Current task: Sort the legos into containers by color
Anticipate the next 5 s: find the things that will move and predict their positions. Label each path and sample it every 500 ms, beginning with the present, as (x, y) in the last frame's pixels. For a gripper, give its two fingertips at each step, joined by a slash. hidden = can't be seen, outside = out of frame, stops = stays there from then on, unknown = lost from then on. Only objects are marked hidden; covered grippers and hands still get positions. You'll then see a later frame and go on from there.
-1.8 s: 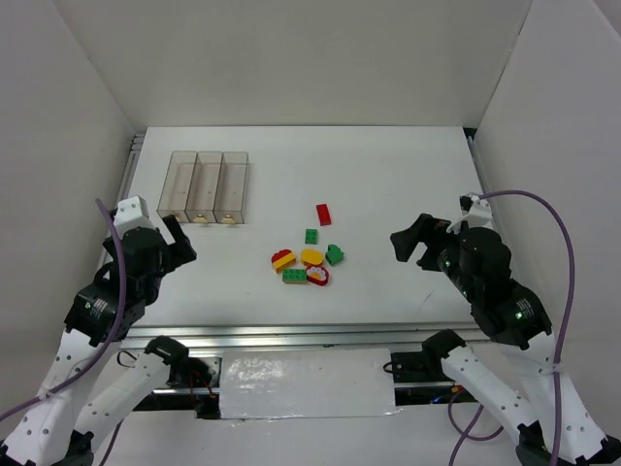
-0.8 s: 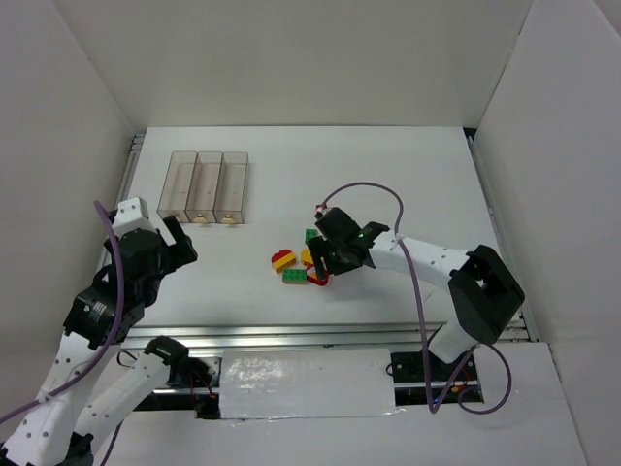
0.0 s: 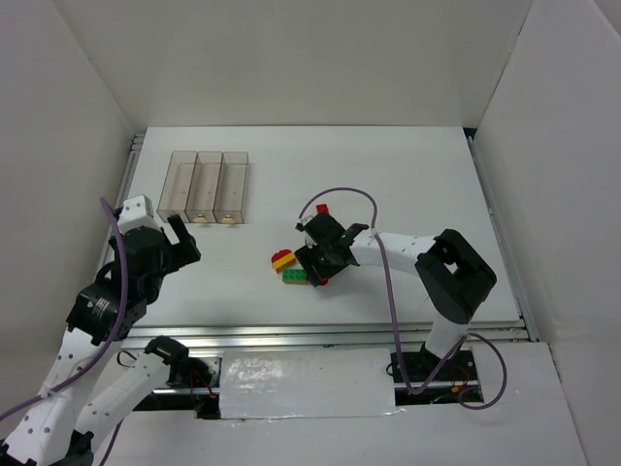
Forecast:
red flower-print lego: (317, 276) (315, 271) (297, 243) (242, 182) (234, 191) (233, 201) hidden (234, 203) stops
robot's left gripper: (156, 249)/(193, 237) (158, 248)/(194, 238) (157, 248)/(194, 237) (131, 256)/(167, 237) (136, 253)/(171, 236) (139, 251)/(174, 234) (195, 234)/(229, 224) (284, 209)/(315, 206) (310, 210)/(338, 207) (316, 216)/(325, 215) (290, 178)/(302, 178)
robot's right gripper: (312, 283)/(331, 271) (313, 281)/(326, 272) (313, 268)/(327, 259) (238, 189)/(254, 188) (223, 193)/(238, 194) (218, 189)/(246, 190) (316, 186)/(348, 192) (385, 230)/(417, 238) (369, 258)/(401, 259) (376, 260)/(406, 261) (372, 263)/(403, 262)

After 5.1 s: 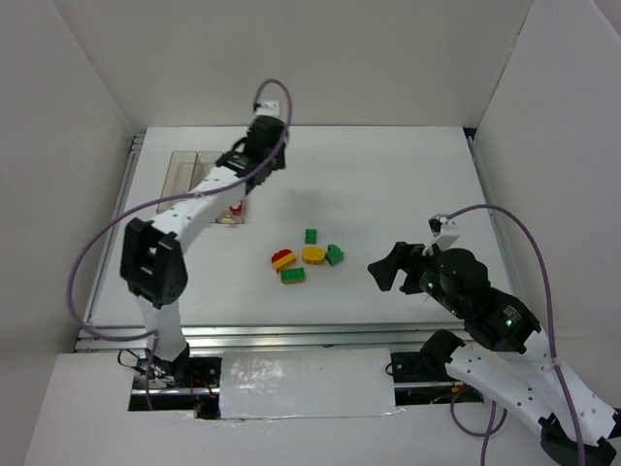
red rounded lego: (281, 256) (281, 256) (281, 256) (281, 256) (281, 256) (281, 256) (277, 256) hidden (290, 254) (299, 264) (304, 266)
yellow rectangular lego: (284, 262) (284, 262) (284, 262) (284, 262) (284, 262) (284, 262) (282, 261) (286, 251) (296, 259) (305, 270) (309, 271)
robot's left gripper: (265, 157)/(278, 157) (218, 164)/(230, 165) (207, 173)/(236, 173) (214, 163)/(248, 161) (269, 236)/(296, 247) (273, 251)/(295, 262) (271, 251)/(290, 260) (267, 240)/(282, 245) (294, 250)/(304, 263) (306, 258)/(313, 274) (301, 252)/(313, 279)
robot's right gripper: (369, 265)/(400, 264) (356, 273)/(386, 270) (354, 274)/(383, 271) (346, 269)/(377, 270) (340, 271)/(369, 271) (339, 274)/(368, 273) (339, 275)/(368, 273) (338, 272)/(366, 272) (323, 238)/(346, 243) (300, 264)/(319, 265) (301, 265)/(310, 264)

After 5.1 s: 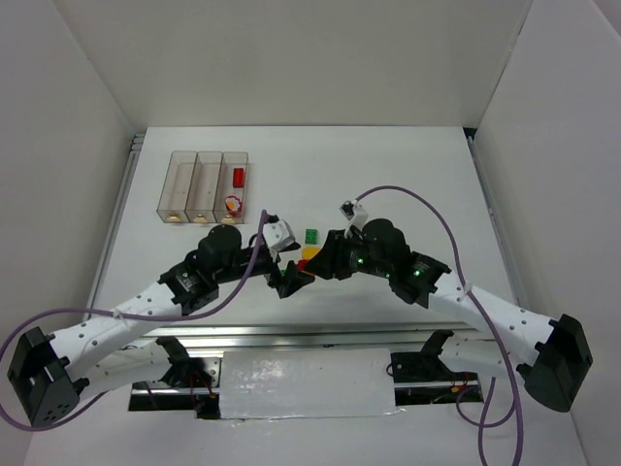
red rounded lego: (306, 266) (322, 280) (320, 284) (320, 284) (322, 281) (321, 278) (301, 256) (249, 174) (227, 171) (230, 191) (231, 191)
yellow rectangular lego: (310, 271) (327, 286) (327, 291) (327, 291) (328, 287) (327, 285) (325, 281) (328, 267) (334, 266) (335, 266) (330, 260)
robot's left gripper: (300, 246)/(314, 277) (300, 244)/(312, 274) (312, 282)/(316, 305) (318, 288)/(320, 298) (320, 281)/(322, 293) (320, 279)/(322, 290) (303, 261)/(305, 272) (237, 164)/(251, 166) (211, 174)/(223, 175) (217, 184)/(242, 185) (228, 171)/(253, 170)
robot's right gripper: (305, 265)/(314, 263) (327, 281)/(329, 271) (326, 285)/(325, 274) (324, 289)/(323, 278) (325, 296)/(321, 281) (324, 291)/(320, 280) (322, 291)/(319, 279) (321, 274)/(324, 265) (329, 270)/(334, 263) (327, 271)/(332, 265) (324, 265)/(329, 259)

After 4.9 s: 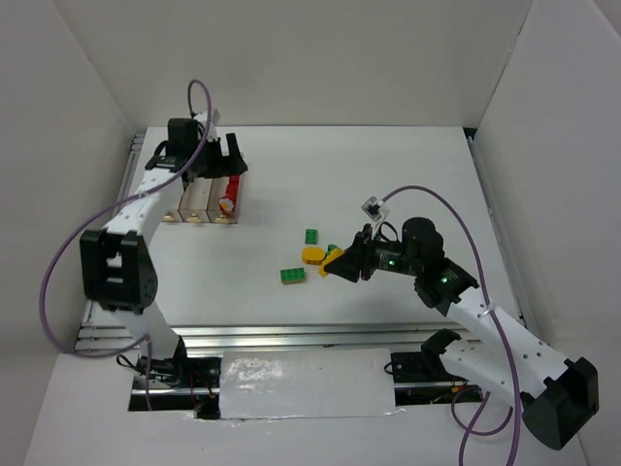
yellow rectangular lego: (331, 262) (325, 249) (327, 256) (293, 204) (245, 148) hidden (198, 192) stops
robot's left gripper: (220, 170)/(247, 168) (309, 247)/(313, 268) (325, 259)/(326, 277) (319, 243)/(322, 253) (226, 156)/(240, 160) (187, 173)/(200, 175) (179, 184)/(206, 186) (216, 153)/(246, 155) (289, 225)/(318, 236) (295, 247)/(323, 255) (297, 250)/(323, 257)
robot's right gripper: (324, 267)/(330, 261) (321, 256)/(322, 248) (323, 263)/(322, 255) (326, 261)/(328, 239) (344, 238)/(361, 230) (341, 256)/(356, 249) (340, 257)/(352, 250) (343, 243)/(365, 248) (369, 233)/(395, 241) (369, 239)/(395, 246) (367, 243)/(393, 250)

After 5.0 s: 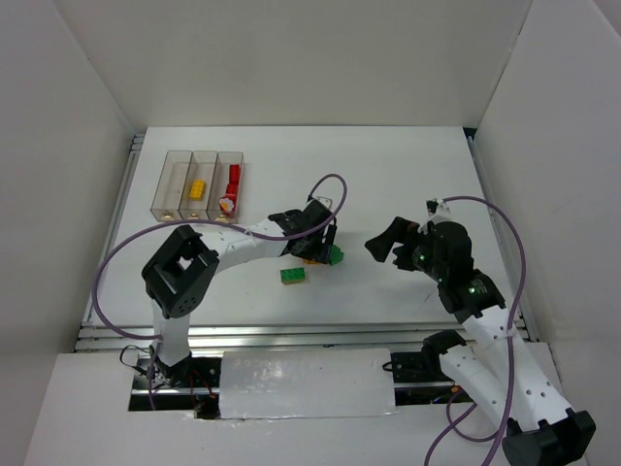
yellow oval lego: (312, 255) (312, 255) (311, 255) (310, 255) hidden (195, 170) (202, 169) stops
robot's left gripper: (297, 250)/(323, 258) (298, 252)/(323, 259) (301, 252)/(323, 258) (297, 235)/(320, 241) (202, 181)/(224, 171) (184, 176)/(201, 161) (182, 178)/(204, 159) (184, 196)/(215, 180) (188, 240)/(221, 239) (200, 242)/(231, 246) (201, 242)/(232, 246)
robot's right gripper: (367, 243)/(393, 250) (366, 244)/(392, 250) (365, 246)/(391, 252) (364, 246)/(390, 252) (362, 247)/(388, 252) (360, 247)/(385, 252) (358, 248)/(383, 253) (311, 262)/(341, 259) (284, 288)/(305, 268) (285, 286)/(297, 261) (290, 281)/(296, 272)

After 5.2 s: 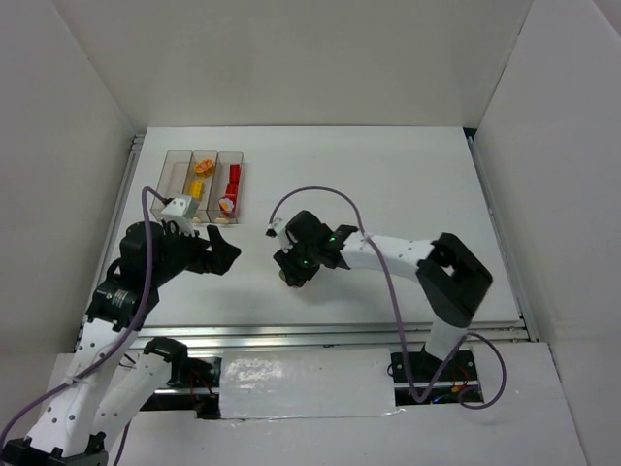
long green lego: (292, 274) (297, 264) (298, 262) (298, 264) (300, 266) (302, 266) (307, 264) (321, 255) (334, 248) (335, 258) (334, 261)
yellow black-striped lego: (290, 279) (293, 269) (294, 266) (295, 267) (296, 269) (298, 269) (302, 267) hidden hidden (190, 179) (193, 191)
robot's left gripper: (211, 242)/(240, 249) (263, 248)/(272, 262) (285, 254)/(290, 267) (291, 251)/(293, 257) (293, 255)/(294, 262) (295, 255)/(295, 262) (296, 253)/(297, 261) (296, 247)/(297, 254) (184, 163)/(197, 161) (181, 166)/(193, 167) (178, 182)/(208, 184)
robot's right gripper: (289, 283)/(297, 274) (289, 271)/(292, 266) (291, 270)/(290, 264) (291, 270)/(290, 264) (300, 273)/(299, 260) (301, 274)/(300, 263) (303, 269)/(303, 262) (320, 266)/(320, 259) (332, 249)/(337, 245) (331, 261)/(336, 257) (329, 263)/(334, 259)

